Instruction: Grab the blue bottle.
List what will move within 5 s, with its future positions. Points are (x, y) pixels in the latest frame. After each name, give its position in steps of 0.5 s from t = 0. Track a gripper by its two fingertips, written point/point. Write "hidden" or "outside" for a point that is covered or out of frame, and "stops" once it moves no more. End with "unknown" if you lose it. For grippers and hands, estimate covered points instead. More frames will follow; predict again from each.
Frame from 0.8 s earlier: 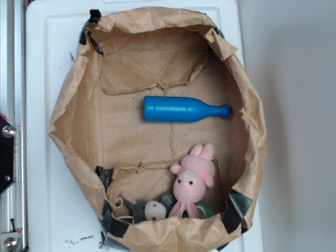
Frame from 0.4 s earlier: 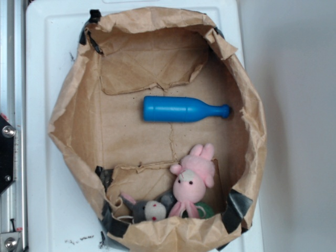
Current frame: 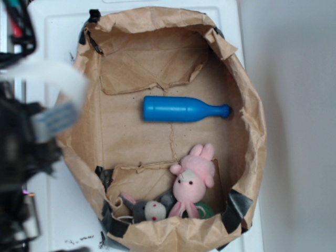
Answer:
blue plastic bottle: (185, 109) (185, 109) (185, 109) (185, 109) (185, 109) (185, 109) (185, 109) (183, 102) (183, 101) (160, 103) (120, 101)
robot's right gripper: (30, 119)/(44, 207) (121, 78)/(120, 152) (145, 65)/(145, 135) (150, 77)/(153, 141) (166, 90)/(168, 144) (170, 61)/(167, 112) (172, 41)/(173, 92) (181, 76)/(182, 121) (193, 86)/(194, 130) (197, 89)/(199, 125) (171, 82)/(173, 123)

